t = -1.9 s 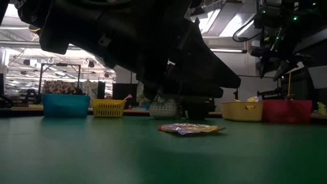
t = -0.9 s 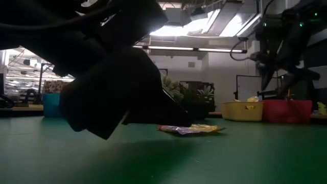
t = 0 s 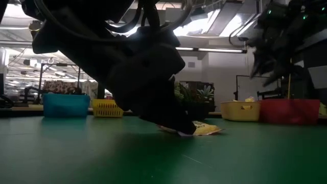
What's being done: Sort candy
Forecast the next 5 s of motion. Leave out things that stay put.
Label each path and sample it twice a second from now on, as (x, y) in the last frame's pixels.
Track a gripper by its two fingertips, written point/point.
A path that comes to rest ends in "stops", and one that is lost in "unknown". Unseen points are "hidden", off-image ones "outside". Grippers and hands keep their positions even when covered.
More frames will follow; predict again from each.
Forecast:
yellow and purple candy packet: (191, 128) (194, 126) (203, 125) (211, 121) (218, 114) (222, 105) (225, 96) (224, 71) (220, 42) (226, 55) (235, 72)
robot's left gripper: (179, 139)/(186, 144) (181, 143)/(182, 144) (201, 130)/(201, 130) (207, 121)/(207, 121) (212, 113)/(212, 113) (218, 104)/(218, 104) (217, 102)/(222, 100) (223, 70)/(231, 66) outside outside (85, 13)/(84, 10)
robot's right gripper: (251, 81)/(263, 89) (244, 51)/(253, 64) (244, 38)/(249, 56) (246, 98)/(252, 111) (225, 106)/(238, 129) (220, 93)/(227, 110) (223, 98)/(224, 100) (222, 66)/(222, 66) (221, 39)/(221, 39) (224, 54)/(224, 54) (235, 70)/(235, 70)

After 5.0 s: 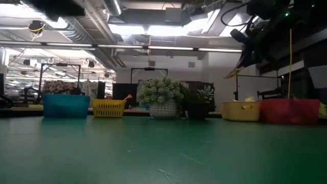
yellow and purple candy packet: (235, 72) (234, 77) (234, 89) (235, 94) (237, 98) (239, 101) stops
robot's left gripper: (86, 10)/(85, 6) (75, 33)/(73, 30) (78, 25)/(75, 20) (76, 0)/outside (87, 27)/(87, 26) (89, 48)/(89, 47) (89, 47)/(88, 45) stops
robot's right gripper: (235, 70)/(235, 70) (234, 75)/(234, 75) (231, 86)/(232, 86) (230, 85)/(237, 89) (233, 64)/(240, 67) (235, 35)/(242, 40) (261, 15)/(261, 16) (268, 25)/(268, 26) (261, 28)/(261, 28) (253, 43)/(253, 43) (252, 60)/(252, 60)

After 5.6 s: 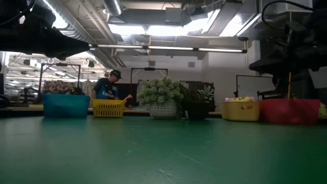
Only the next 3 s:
robot's right gripper: (250, 69)/(250, 69) (250, 68)/(250, 68) (252, 57)/(252, 58) (253, 54)/(253, 54) stops

